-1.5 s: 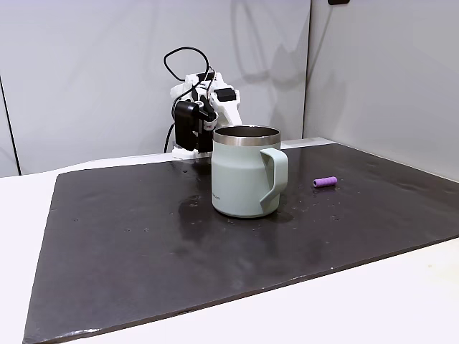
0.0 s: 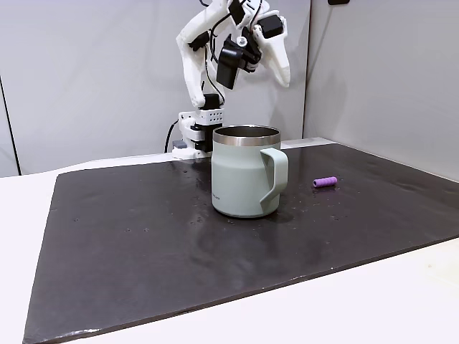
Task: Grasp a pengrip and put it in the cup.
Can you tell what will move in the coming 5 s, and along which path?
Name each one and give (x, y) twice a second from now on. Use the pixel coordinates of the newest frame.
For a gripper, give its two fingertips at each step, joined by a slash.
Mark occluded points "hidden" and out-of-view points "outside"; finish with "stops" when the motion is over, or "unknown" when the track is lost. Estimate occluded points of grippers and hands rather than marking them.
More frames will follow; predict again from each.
purple pen grip: (325, 182) (325, 182) (325, 182) (325, 182) (325, 182) (325, 180) (330, 149) (326, 99) (281, 81) (243, 77) hidden
white robot gripper: (287, 86)/(284, 85) (316, 103)/(313, 102) (330, 136)/(319, 134) (335, 166)/(321, 160) (334, 185)/(321, 176) (331, 185)/(323, 179) (334, 151)/(329, 150) (330, 99)/(323, 99) (284, 81)/(279, 82) (244, 71)/(242, 79) (240, 55)/(242, 82)

